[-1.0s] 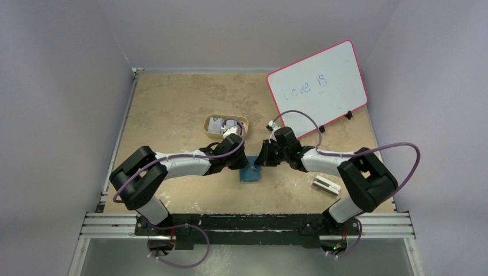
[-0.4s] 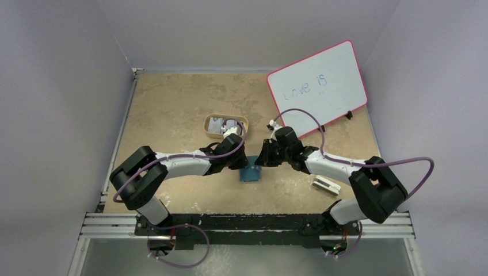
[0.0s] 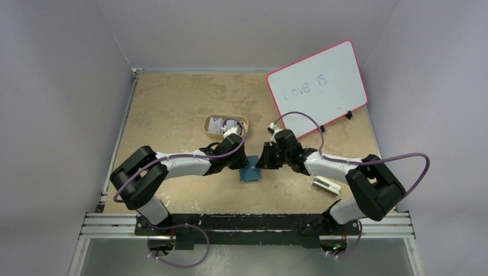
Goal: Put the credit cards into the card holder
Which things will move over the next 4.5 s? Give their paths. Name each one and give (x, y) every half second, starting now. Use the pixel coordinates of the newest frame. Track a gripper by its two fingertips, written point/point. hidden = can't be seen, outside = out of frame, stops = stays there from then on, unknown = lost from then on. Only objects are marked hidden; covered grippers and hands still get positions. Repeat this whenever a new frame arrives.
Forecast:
robot's left gripper: (247, 163)/(249, 163) (247, 163)/(249, 163) (247, 163)/(249, 163) (247, 163)/(249, 163) (247, 163)/(249, 163) (248, 161)/(249, 161) (247, 161)/(249, 161) (241, 164)/(243, 163) (229, 153)/(237, 151) (205, 115)/(221, 112)
robot's right gripper: (256, 165)/(257, 165) (254, 165)/(255, 165) (257, 166)/(258, 166) (255, 165)/(256, 165) (254, 165)/(254, 165) (252, 166)/(252, 166) (252, 166)/(252, 166) (250, 166)/(250, 166) (251, 161)/(259, 160) (263, 120)/(283, 120)

